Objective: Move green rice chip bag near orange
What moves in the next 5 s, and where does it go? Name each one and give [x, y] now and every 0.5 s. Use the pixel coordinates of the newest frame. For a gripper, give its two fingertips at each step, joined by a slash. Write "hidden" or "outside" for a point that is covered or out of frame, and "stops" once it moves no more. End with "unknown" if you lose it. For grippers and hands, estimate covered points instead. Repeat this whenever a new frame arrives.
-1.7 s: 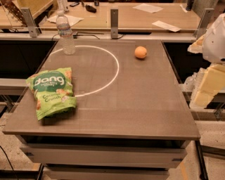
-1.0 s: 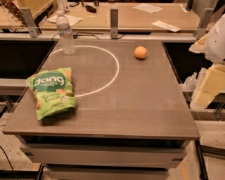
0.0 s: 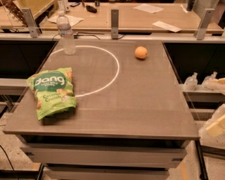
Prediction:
robot gripper: [206, 84]/[201, 135] [197, 97]/[198, 146] [191, 97]/[200, 147] [185, 91]/[201, 145] [182, 91]/[196, 144] [171, 89]/[179, 142] [149, 86]/[144, 141] [132, 84]/[119, 141] [127, 82]/[107, 136] [121, 81]/[95, 132] [112, 81]/[77, 126]

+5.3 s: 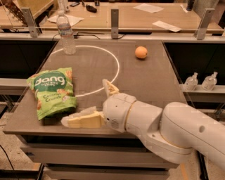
green rice chip bag: [53, 91] [53, 91] [53, 91] [52, 91] [52, 91] [50, 92] [47, 94] [51, 89] [54, 84] [61, 81] [72, 81]
robot gripper: [104, 81]/[62, 122] [92, 76]/[47, 117] [80, 73]/[35, 116] [76, 77]/[33, 119] [71, 80]/[30, 123] [67, 84]/[30, 124] [62, 88]/[33, 120] [58, 85]/[37, 107] [60, 80]/[40, 100] [65, 77]/[46, 95] [76, 76]/[56, 93]

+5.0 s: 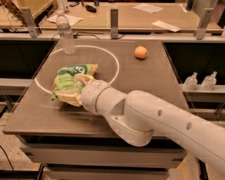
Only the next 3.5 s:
green rice chip bag: [72, 81] [86, 83] [100, 85] [114, 86] [118, 86] [130, 80] [145, 72] [153, 69]
robot gripper: [76, 76]/[56, 93] [87, 81]/[67, 96] [100, 84]/[79, 97] [114, 85]/[92, 96] [118, 85]/[96, 96] [129, 79]/[106, 87] [143, 71]/[121, 78] [151, 68]/[129, 74]

